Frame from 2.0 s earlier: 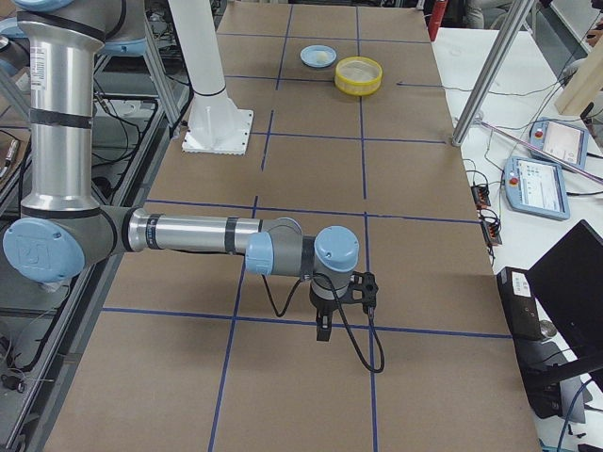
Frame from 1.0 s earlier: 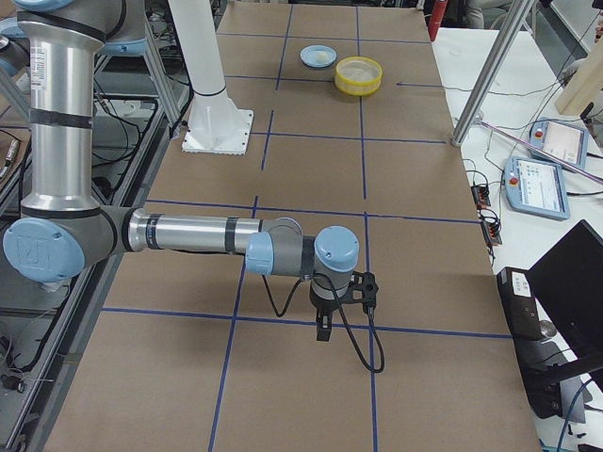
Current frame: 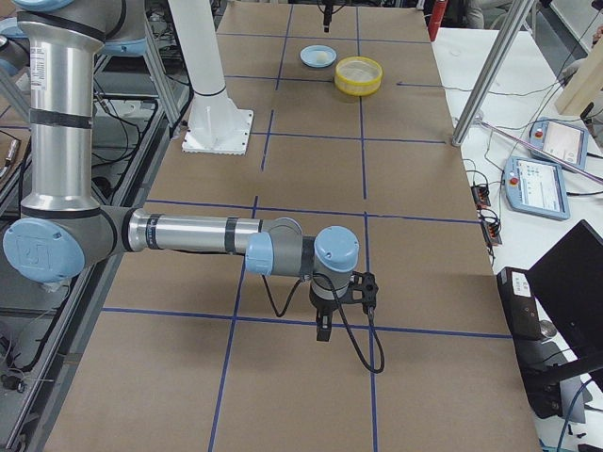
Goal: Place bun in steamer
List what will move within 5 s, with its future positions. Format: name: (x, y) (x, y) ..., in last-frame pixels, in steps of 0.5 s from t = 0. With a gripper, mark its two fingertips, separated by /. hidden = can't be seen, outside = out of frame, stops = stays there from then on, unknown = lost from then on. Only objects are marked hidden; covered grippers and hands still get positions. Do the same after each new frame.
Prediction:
white bun: (320, 57) (320, 57) (320, 57) (320, 57) (320, 57) (320, 57) (321, 56) (321, 55) (325, 51) (337, 37) (350, 23)
right gripper: (326, 32)/(326, 28) (324, 44)/(324, 40) (322, 53)/(322, 48) (321, 58)/(321, 53) (320, 61)/(320, 56) (320, 61)/(320, 56) (321, 60)/(321, 55) (321, 58)/(321, 54) (325, 53)/(325, 50) (337, 39)/(337, 36) (350, 25)/(350, 22)

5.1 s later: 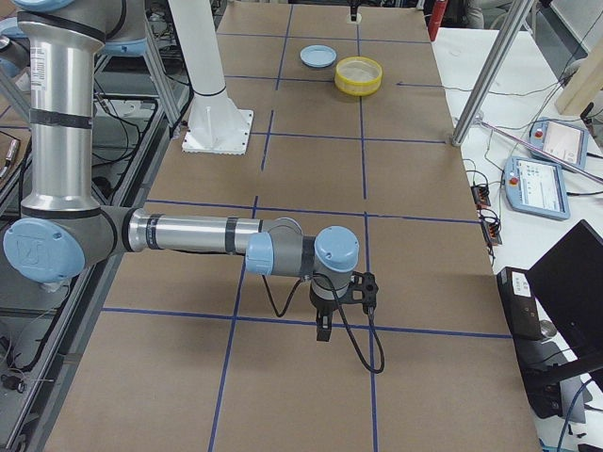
white bun: (353, 19) (359, 47) (360, 59) (359, 69) (358, 73) stops
right gripper: (353, 21)/(353, 18) (359, 49)/(359, 46) (360, 61)/(360, 58) (359, 71)/(359, 67) (359, 76)/(359, 72) outside outside outside outside outside outside

